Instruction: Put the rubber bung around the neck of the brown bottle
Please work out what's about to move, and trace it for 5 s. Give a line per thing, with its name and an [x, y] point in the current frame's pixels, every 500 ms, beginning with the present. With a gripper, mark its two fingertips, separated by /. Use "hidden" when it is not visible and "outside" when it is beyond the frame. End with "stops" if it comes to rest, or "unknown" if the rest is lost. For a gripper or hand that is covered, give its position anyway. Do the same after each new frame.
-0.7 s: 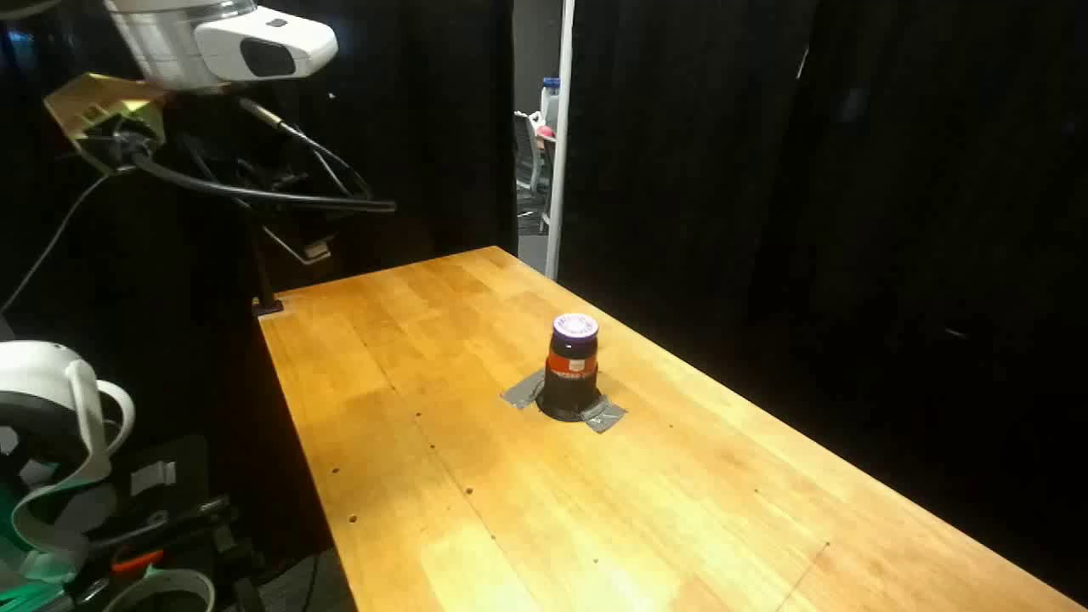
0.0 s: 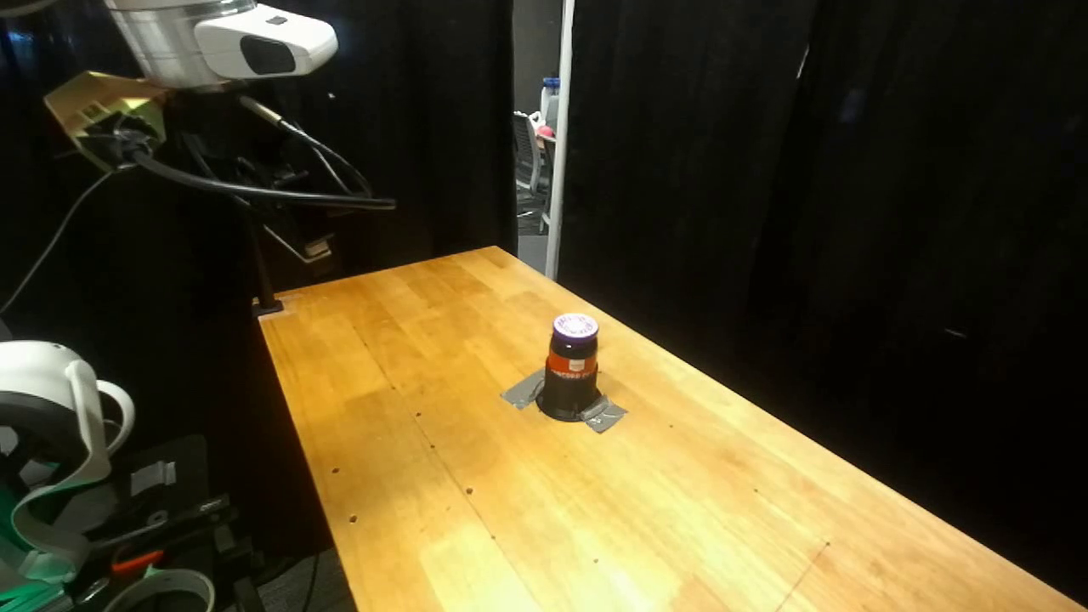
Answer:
tan rubber band: [294, 247] [294, 247] [294, 247] [294, 247] [294, 247] [352, 239] [445, 238] [523, 254] [561, 283] [585, 323] [588, 339]
gripper: [326, 267]/[288, 235] [326, 267]/[288, 235] [326, 267]/[288, 235] [326, 267]/[288, 235] [326, 267]/[288, 235] [364, 249]/[327, 223] [463, 253]/[437, 232] [551, 260]/[536, 241] [570, 299]/[557, 278] [596, 342]/[578, 315] [593, 359]/[570, 329]

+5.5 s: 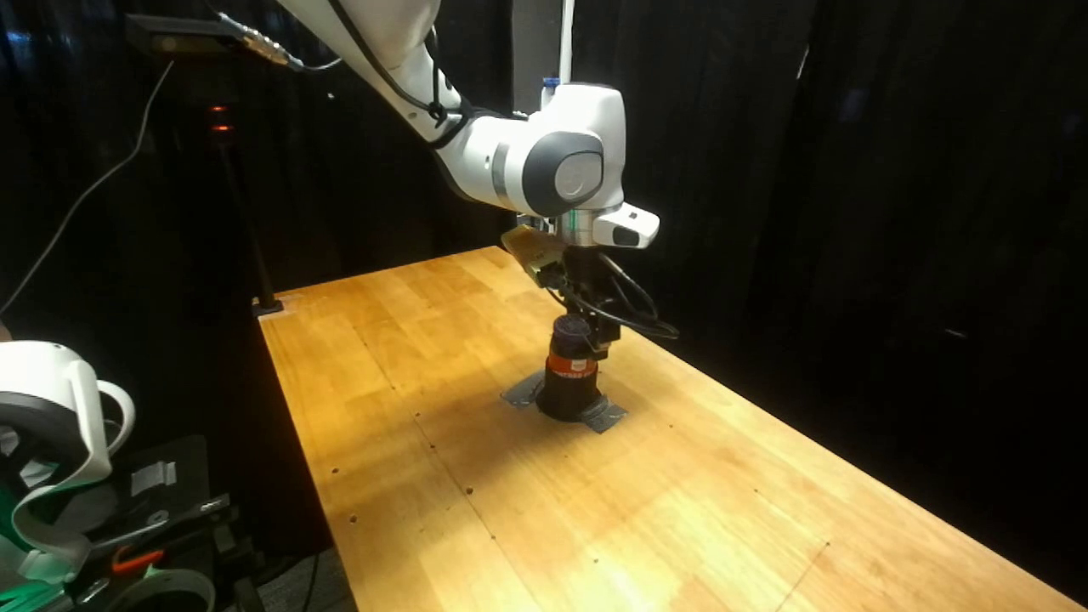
gripper: [599, 358]/[574, 328] [606, 361]/[580, 331] [609, 361]/[584, 332] [592, 367]/[566, 336] [579, 369]/[554, 334] [563, 371]/[537, 335] [555, 368]/[533, 339] [540, 347]/[533, 340] [525, 323]/[522, 318] [470, 296]/[463, 286] [436, 301]/[411, 275]

